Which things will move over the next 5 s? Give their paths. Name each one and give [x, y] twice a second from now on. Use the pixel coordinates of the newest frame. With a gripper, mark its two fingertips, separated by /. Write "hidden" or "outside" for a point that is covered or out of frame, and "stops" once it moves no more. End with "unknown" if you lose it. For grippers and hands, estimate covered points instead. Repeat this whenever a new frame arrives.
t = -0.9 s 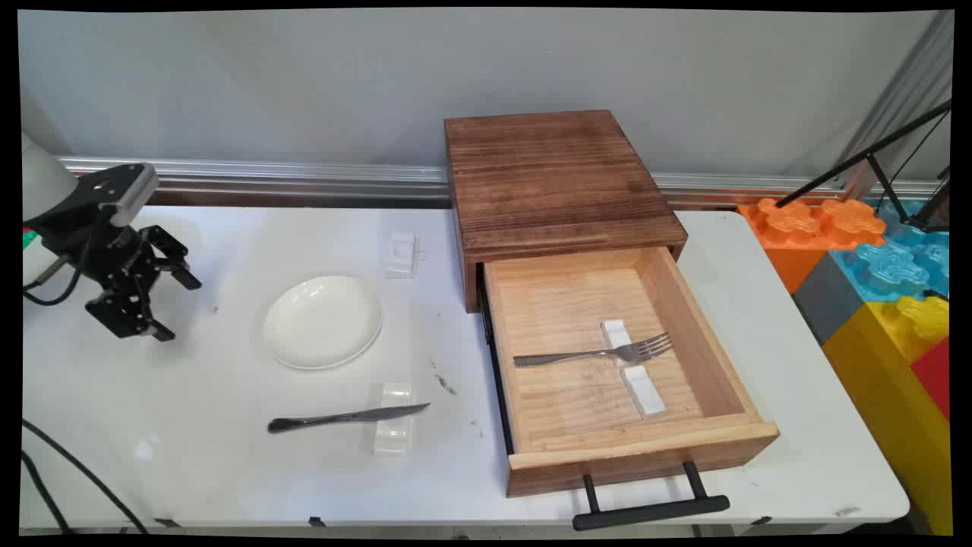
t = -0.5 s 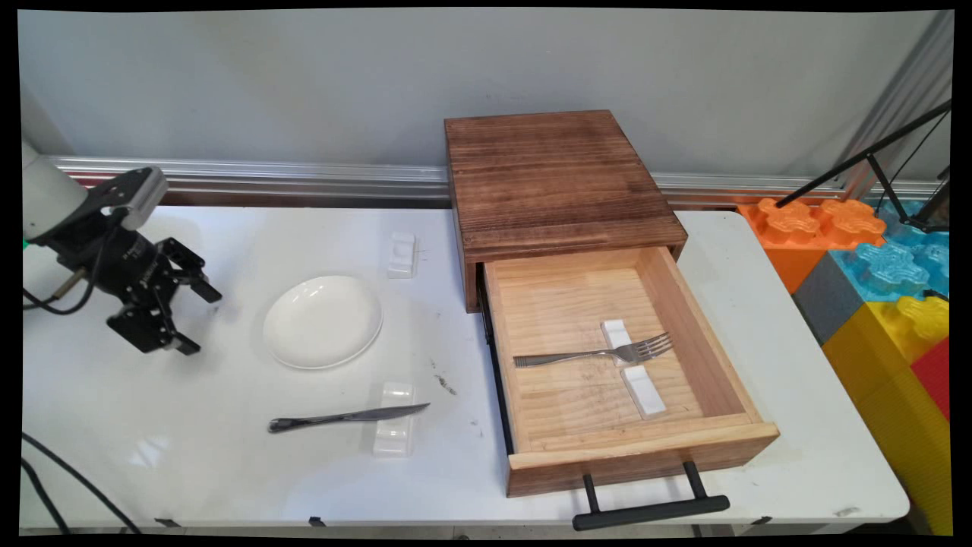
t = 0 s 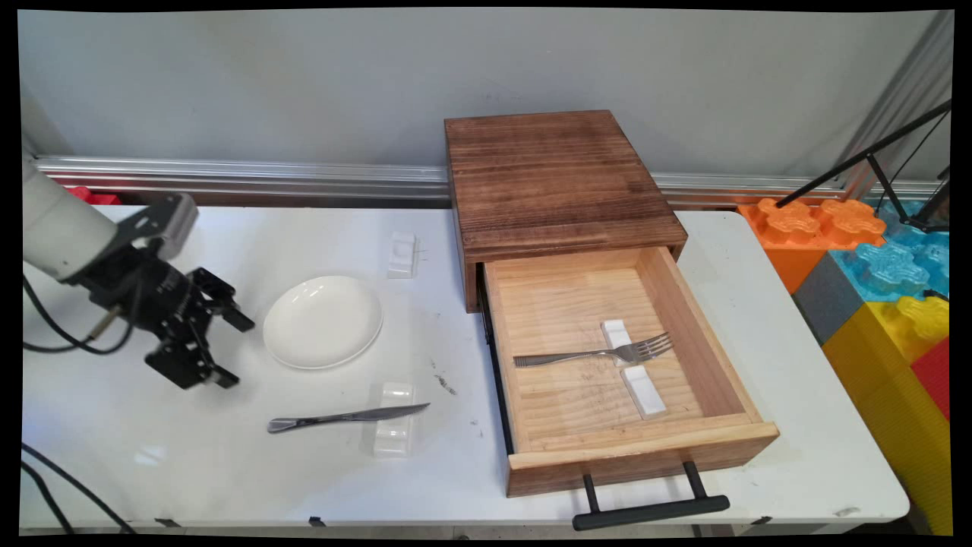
silver table knife: [349, 416] [349, 416] [349, 416] [349, 416] [349, 416] [349, 416] [350, 414] [352, 409] [350, 392] [348, 369] [389, 350]
black robot gripper: [251, 327]/[235, 383] [286, 354]/[277, 411] [310, 368]/[302, 428] [326, 378]/[318, 439] [334, 383]/[327, 443] [338, 389]/[333, 443] [344, 402]/[341, 430] [349, 405]/[348, 416] [349, 389]/[347, 399] [346, 366]/[345, 376] [385, 347]/[387, 359]

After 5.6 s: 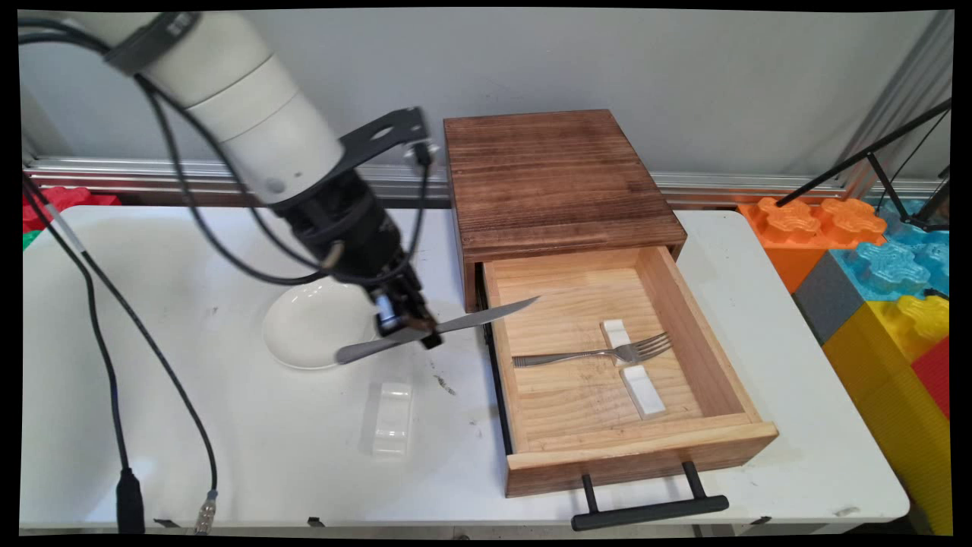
silver table knife: [437, 328] [511, 320] [569, 314] [609, 310] [637, 314] [652, 321] [642, 340] [625, 362] [619, 374] [616, 384] [614, 390]
black robot gripper: [431, 325]/[436, 339] [504, 319]/[508, 332] [562, 314]/[566, 328] [603, 310]/[608, 324] [632, 314]/[636, 328] [648, 320]/[652, 334] [637, 339]/[640, 352] [621, 360]/[624, 372] [614, 373]/[617, 385] [611, 383]/[614, 395] [610, 388]/[613, 401]

